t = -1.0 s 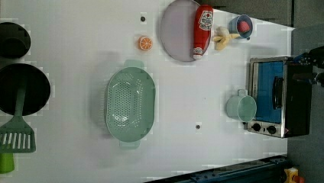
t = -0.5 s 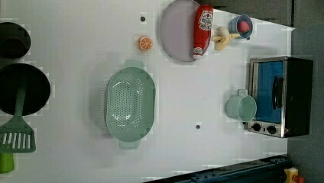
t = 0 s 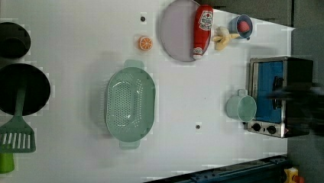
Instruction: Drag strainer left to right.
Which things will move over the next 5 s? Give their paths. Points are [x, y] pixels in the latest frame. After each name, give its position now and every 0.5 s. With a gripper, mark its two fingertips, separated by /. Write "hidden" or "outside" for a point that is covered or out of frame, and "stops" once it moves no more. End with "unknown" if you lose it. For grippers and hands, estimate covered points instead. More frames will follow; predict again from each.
green oval strainer: [130, 104] [130, 104] [130, 104] [132, 104] [149, 103] [149, 103] [150, 102] [159, 98] [173, 96] [190, 95] [203, 94]
black two-finger gripper: [267, 95]/[283, 123] [175, 106]/[192, 132] [148, 102]/[160, 128] [128, 98]/[135, 123] [145, 89]/[148, 113] [142, 88]/[143, 112] [143, 92]/[145, 116] [159, 90]/[160, 113] [175, 89]/[176, 111] [190, 89]/[192, 110] [202, 89]/[204, 110]

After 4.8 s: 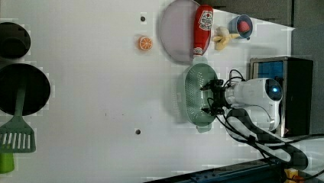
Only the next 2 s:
green oval strainer: [200, 95] [207, 93] [213, 93] stops
black two-finger gripper: [200, 89]/[201, 110] [206, 89]/[208, 110] [211, 89]/[213, 110] outside outside

